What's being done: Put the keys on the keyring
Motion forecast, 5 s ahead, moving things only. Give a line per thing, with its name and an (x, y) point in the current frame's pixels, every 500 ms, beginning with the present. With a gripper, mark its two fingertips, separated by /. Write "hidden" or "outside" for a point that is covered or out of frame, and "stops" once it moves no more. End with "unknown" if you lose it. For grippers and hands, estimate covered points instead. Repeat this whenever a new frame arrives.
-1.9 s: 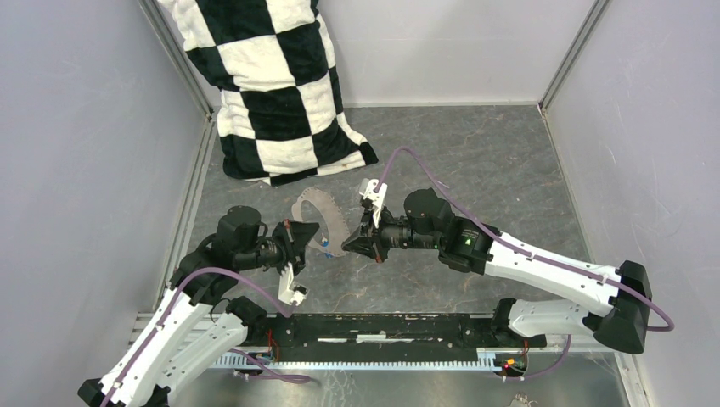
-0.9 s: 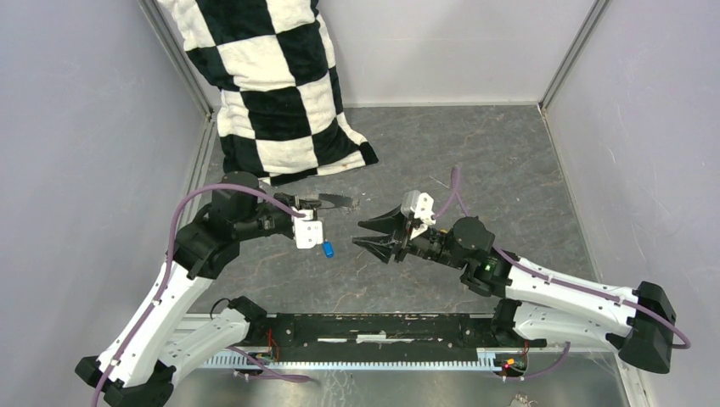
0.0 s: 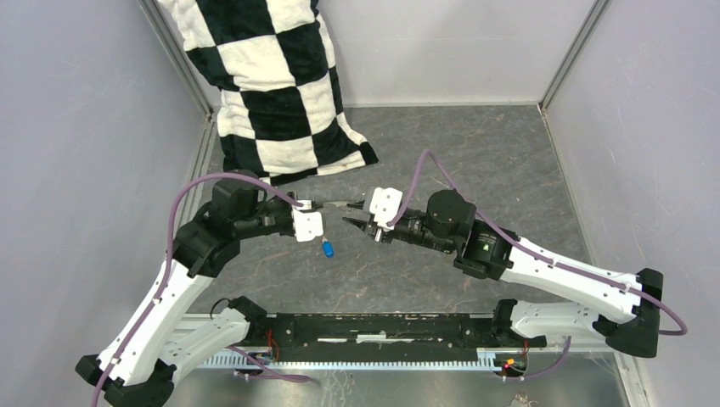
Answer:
large flat metal keyring: (326, 205) (326, 206) (327, 203) (327, 201) (327, 200) (328, 201) (331, 207) (339, 213) (343, 234) (348, 256) (350, 261)
robot's left gripper: (323, 206)/(323, 206) (323, 206)/(323, 206) (323, 201)/(323, 201) (322, 200)/(322, 200) (322, 202)/(322, 202) (321, 202)/(321, 202) (324, 206)/(324, 206) (331, 219)/(331, 244) (333, 222)/(333, 243) (337, 229)/(337, 241) (340, 236)/(340, 248)
robot's right gripper: (343, 217)/(347, 205) (352, 224)/(358, 208) (345, 225)/(353, 212) (337, 212)/(344, 200) (339, 205)/(342, 200) (343, 204)/(343, 204) (347, 208)/(347, 208) (343, 208)/(343, 208) (347, 229)/(347, 229) (348, 236)/(348, 236) (341, 237)/(341, 237)

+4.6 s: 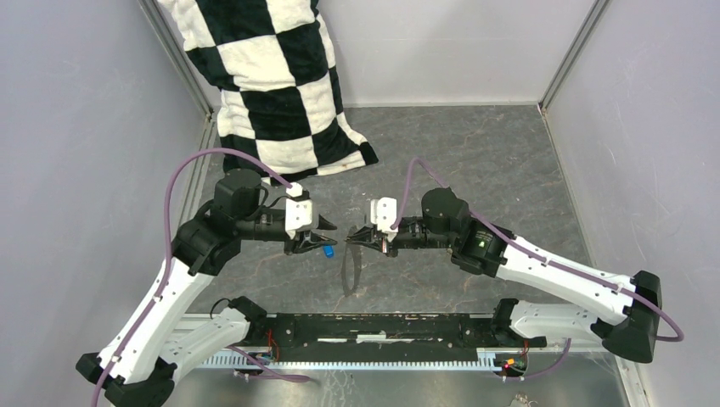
large flat metal keyring: (351, 262) (349, 260) (347, 258) (344, 260) (339, 265) stops
robot's left gripper: (337, 230)/(337, 241) (340, 238)/(340, 249) (340, 244)/(340, 245) (337, 249)/(337, 249) stops
robot's right gripper: (347, 239)/(347, 239) (340, 239)/(340, 239) (338, 241)/(338, 241) (336, 246)/(336, 246) (337, 253)/(336, 243) (339, 251)/(339, 244) (335, 243)/(335, 243) (336, 242)/(336, 242) (335, 242)/(335, 242) (347, 233)/(352, 208) (409, 226)/(430, 215)

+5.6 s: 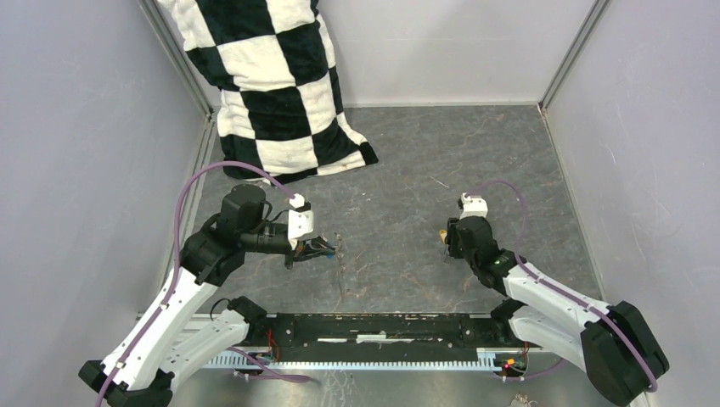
large flat metal keyring: (340, 264) (340, 263) (339, 261) (340, 255) (341, 249) (341, 246) stops
yellow-headed key: (446, 238) (446, 238) (446, 239) (430, 235) (413, 231) (387, 237) (358, 245) (348, 238) (343, 237) stops
robot's left gripper: (336, 251)/(336, 251) (336, 250)/(336, 250) (335, 250)/(335, 250) (335, 247)/(335, 247) (338, 240)/(338, 240) (341, 238)/(341, 238) (341, 235)/(341, 235) (340, 231)/(340, 231) stops
robot's right gripper: (447, 239)/(459, 238) (447, 241)/(456, 241) (450, 242)/(454, 242) (449, 241)/(449, 241) (417, 220)/(417, 220) (382, 238)/(382, 238) (358, 237)/(358, 237) (347, 230)/(347, 230) (341, 228)/(341, 228) (341, 225)/(341, 225) (341, 220)/(341, 220)

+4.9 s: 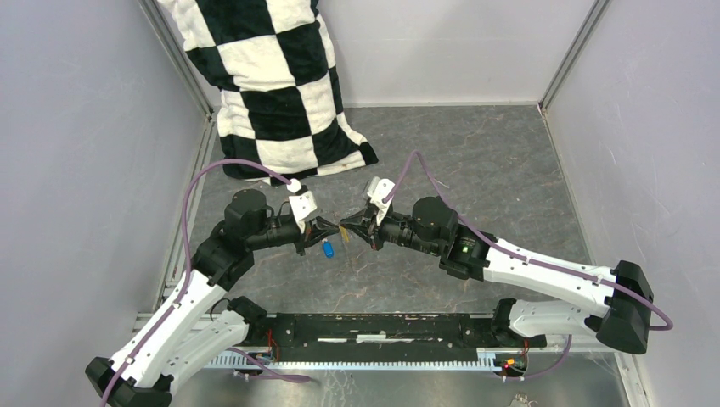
yellow-headed key: (343, 233) (342, 233) (342, 232) (342, 230) (343, 232) (350, 234) (353, 239) (352, 240) (354, 243) stops
robot's left gripper: (339, 229)/(339, 229) (339, 229)/(339, 229) (336, 230)/(336, 230) (336, 229)/(336, 229) (338, 226)/(338, 226) (345, 226)/(345, 226) (348, 233)/(348, 233) (348, 234)/(348, 234) (348, 237)/(348, 238) (347, 238)/(346, 244) (347, 240)/(347, 245)
robot's right gripper: (341, 221)/(341, 221) (340, 221)/(340, 221) (343, 218)/(343, 218) (343, 219)/(343, 219) (346, 221)/(346, 221) (357, 225)/(366, 208) (355, 235)/(359, 209) (351, 238)/(352, 222) (348, 231)/(348, 231) (352, 234)/(352, 234) (349, 239)/(349, 239)

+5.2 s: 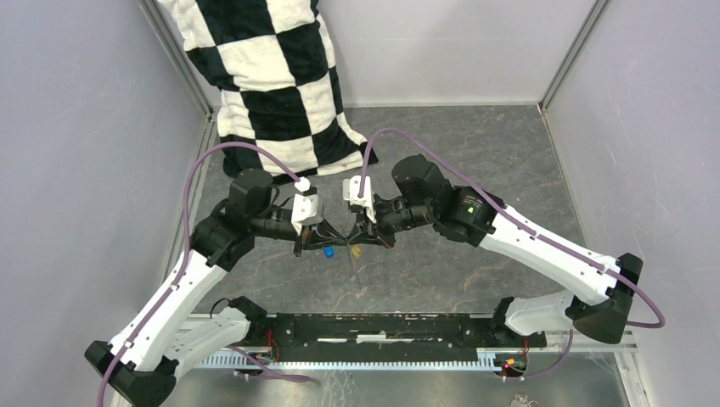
large flat metal keyring: (350, 256) (352, 247) (353, 238) (355, 233) (356, 235) (357, 238) (358, 245) (358, 252) (356, 256) (353, 255) (357, 249)
yellow-headed key: (356, 250) (357, 239) (359, 229) (360, 223) (361, 224) (361, 224) (363, 229) (362, 236) stops
robot's left gripper: (347, 242)/(347, 242) (347, 243)/(347, 243) (353, 219)/(353, 219) (355, 210)/(355, 210) (355, 212)/(355, 212) (355, 216)/(355, 217) (352, 223)/(352, 229) (353, 226)/(352, 233) (350, 231)/(348, 245) (351, 236)/(351, 238) (354, 234)/(354, 234)
robot's right gripper: (348, 240)/(348, 240) (347, 240)/(347, 236) (369, 234)/(373, 212) (364, 217)/(366, 199) (359, 212)/(359, 209) (358, 210)/(358, 210) (358, 221)/(358, 221) (354, 229)/(354, 229) (353, 234)/(353, 234) (350, 232)/(350, 232) (348, 226)/(349, 218)

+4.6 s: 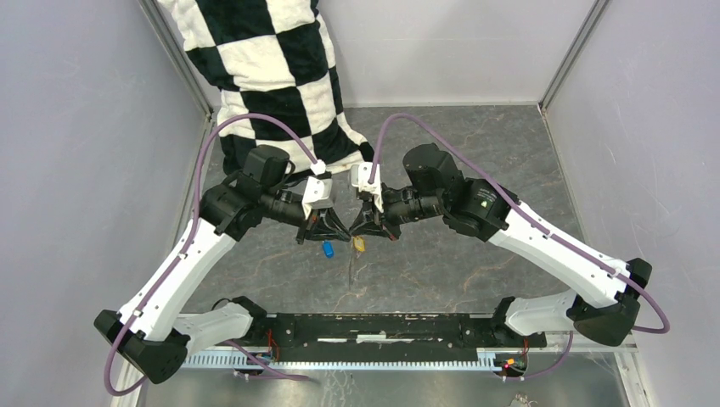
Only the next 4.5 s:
large flat metal keyring: (352, 255) (358, 248) (360, 243) (358, 239) (358, 235) (356, 232) (354, 228) (357, 228) (358, 230) (356, 241)
yellow-headed key: (359, 243) (362, 237) (362, 231) (360, 225) (360, 220) (359, 214) (362, 214) (363, 220) (360, 222) (359, 230)
robot's left gripper: (351, 237)/(351, 237) (355, 235)/(355, 235) (356, 228)/(356, 228) (355, 221)/(355, 221) (355, 215)/(355, 215) (354, 212)/(354, 212) (353, 210)/(353, 210) (353, 208)/(353, 208) (353, 208)/(353, 208) (354, 224)/(354, 224)
robot's right gripper: (350, 232)/(350, 232) (351, 225)/(352, 214) (369, 233)/(373, 211) (364, 231)/(367, 215) (362, 224)/(363, 220) (361, 219)/(363, 213) (364, 215)/(364, 215) (366, 221)/(366, 221) (363, 231)/(365, 221) (365, 224)/(367, 206)

